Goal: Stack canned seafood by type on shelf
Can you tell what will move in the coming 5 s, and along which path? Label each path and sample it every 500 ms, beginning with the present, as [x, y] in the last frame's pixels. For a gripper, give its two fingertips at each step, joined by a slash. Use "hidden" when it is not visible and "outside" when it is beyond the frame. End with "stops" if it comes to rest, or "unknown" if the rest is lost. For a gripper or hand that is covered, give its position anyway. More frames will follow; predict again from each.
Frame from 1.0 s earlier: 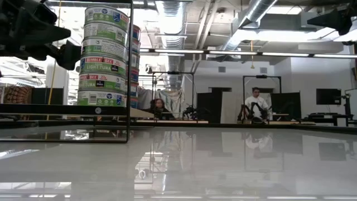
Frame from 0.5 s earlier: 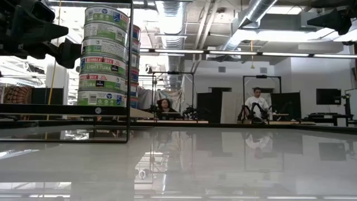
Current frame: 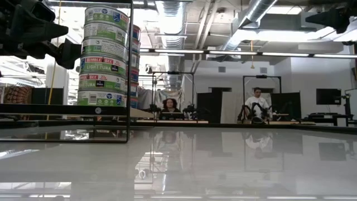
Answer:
robot's right gripper: [309, 4]/[305, 20] [284, 21]/[283, 38] [278, 46]/[278, 62] [279, 60]/[280, 73] stops

